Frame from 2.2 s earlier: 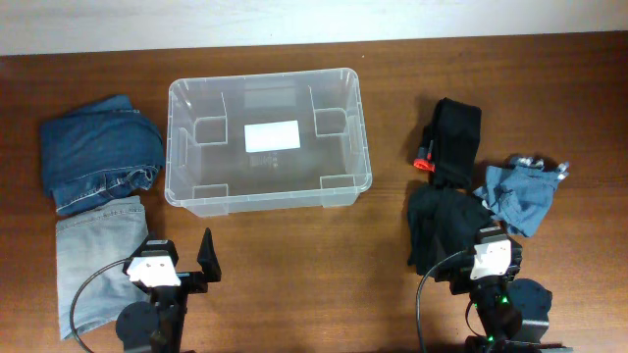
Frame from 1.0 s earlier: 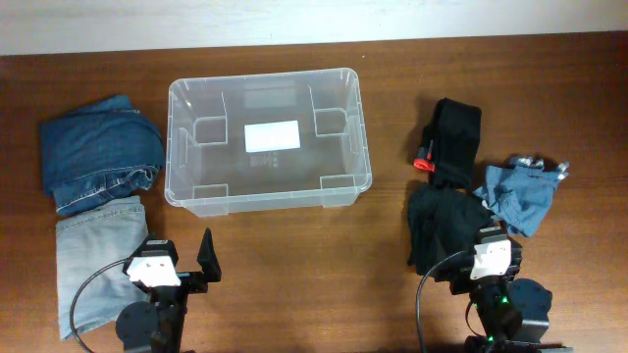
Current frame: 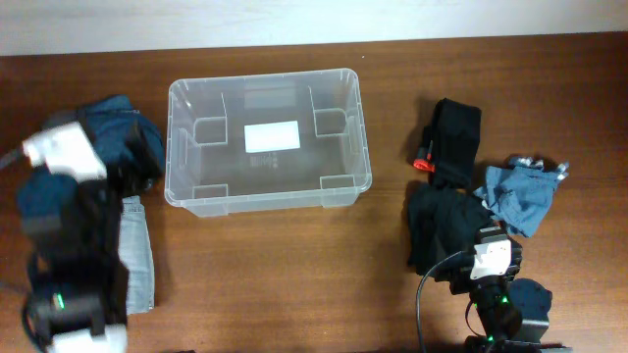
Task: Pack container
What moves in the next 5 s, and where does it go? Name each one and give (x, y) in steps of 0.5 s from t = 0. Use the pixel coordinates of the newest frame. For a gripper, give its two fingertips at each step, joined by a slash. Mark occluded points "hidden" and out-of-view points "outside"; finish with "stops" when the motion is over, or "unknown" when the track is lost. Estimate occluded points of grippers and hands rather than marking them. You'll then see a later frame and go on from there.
dark blue folded jeans: (101, 154) (101, 154) (101, 154) (101, 154) (106, 154) (94, 125) (137, 76) (262, 80) (306, 100) (310, 125) (276, 150)
robot's left gripper: (75, 146)/(137, 126) (15, 193)/(48, 154) outside/(10, 148) (42, 186)/(56, 154) (73, 178)/(76, 173) (42, 126)/(46, 123) (131, 46)/(137, 44) (288, 77)/(294, 76) (301, 87)/(308, 86) (314, 113)/(321, 113) (238, 133)/(254, 130)

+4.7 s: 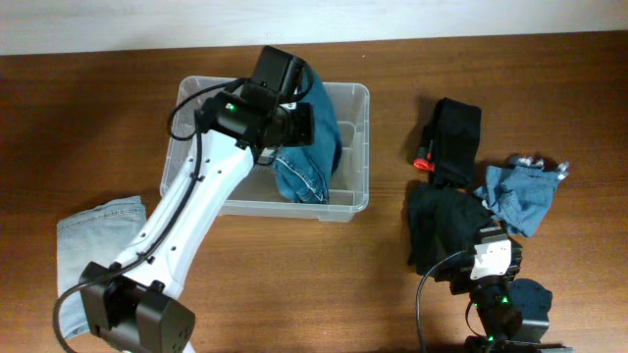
dark blue folded jeans: (309, 139) (253, 157) (252, 154) stops
light blue folded jeans: (104, 266) (104, 266) (104, 266) (104, 266) (104, 266) (104, 266) (104, 266) (104, 266) (105, 265) (87, 231) (99, 197)
robot's left gripper: (297, 125)/(304, 125) (178, 137)/(229, 126) (256, 144)/(264, 145) (263, 153)/(273, 157) (161, 78)/(211, 80) (48, 124)/(97, 102) (92, 219)/(138, 201) (94, 303)/(128, 261) (115, 275)/(135, 253) (97, 247)/(114, 223) (109, 193)/(118, 171)

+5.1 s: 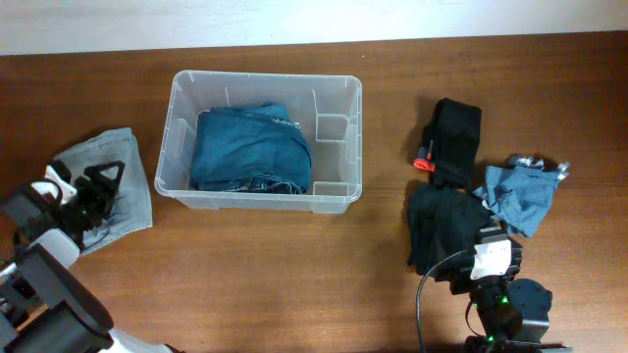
dark blue folded jeans: (250, 150) (250, 150) (250, 150) (250, 150) (250, 150) (250, 150) (250, 150) (247, 150) (242, 150) (234, 149) (231, 148)
light blue folded jeans: (103, 190) (104, 190) (105, 189) (112, 188) (111, 177) (89, 122) (232, 67) (289, 103) (246, 132) (233, 133) (228, 135)
clear plastic bin: (261, 140) (261, 140) (261, 140) (261, 140) (261, 140) (261, 140) (261, 140) (258, 140) (253, 140) (244, 140) (240, 139)
robot's left gripper: (117, 183)/(123, 163) (47, 235)/(78, 198) (57, 241)/(80, 212) (85, 219)/(92, 203) (99, 218)/(99, 215) (25, 149)/(29, 147) (232, 72)/(236, 74) (284, 113)/(288, 113) (212, 136)/(216, 134) (171, 129)/(198, 123) (231, 130)/(250, 133)

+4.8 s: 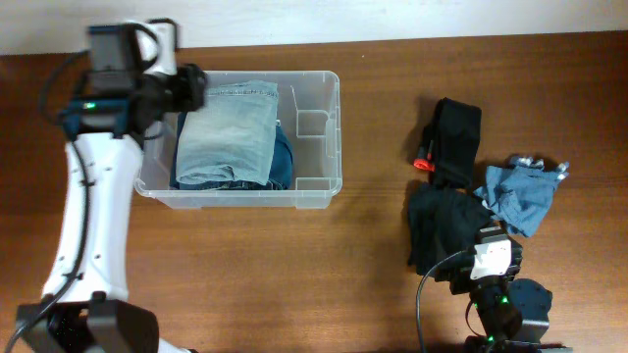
robot's left gripper: (185, 81)/(209, 79) (238, 152)/(254, 154) (217, 114)/(242, 118) (223, 186)/(245, 188) (207, 109)/(239, 112) (71, 88)/(134, 75) (44, 96)/(107, 78) stops
robot's right gripper: (437, 237)/(488, 227) (437, 237)/(488, 227) (437, 237)/(488, 227) (437, 237)/(488, 227) (437, 237)/(488, 227) (438, 237)/(488, 227) (433, 228)/(484, 215) (443, 152)/(490, 146) (493, 105)/(524, 132) (535, 170)/(560, 202) (519, 190)/(529, 203)

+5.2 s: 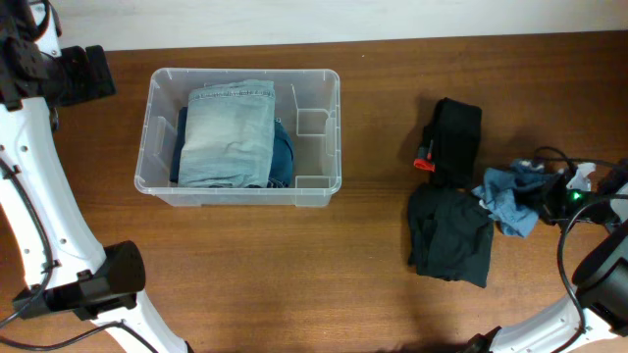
small blue crumpled garment: (516, 195) (487, 114) (382, 126) (299, 137) (300, 141) (301, 145) stops
robot's right gripper: (519, 197)/(522, 202) (453, 91)/(454, 91) (295, 127)/(295, 127) (294, 126)/(312, 123) (299, 96)/(315, 95) (298, 152)/(298, 152) (294, 131)/(294, 131) (284, 143)/(284, 143) (291, 119)/(317, 110) (452, 54)/(494, 70) (471, 126)/(498, 149)

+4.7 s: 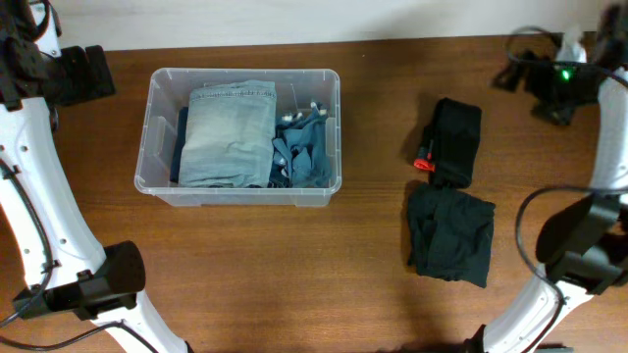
black garment with red trim: (451, 143) (451, 143) (442, 145) (363, 114) (290, 117) (288, 126) (296, 127) (299, 129) (302, 130) stops
robot's right gripper: (493, 86)/(527, 112) (458, 135)/(484, 156) (446, 148)/(450, 151) (391, 77)/(393, 77) (279, 111)/(281, 111) (300, 118)/(307, 119) (311, 98)/(323, 98) (298, 124)/(299, 124) (300, 133)/(302, 132) (290, 118)/(290, 118) (296, 129)/(297, 129)

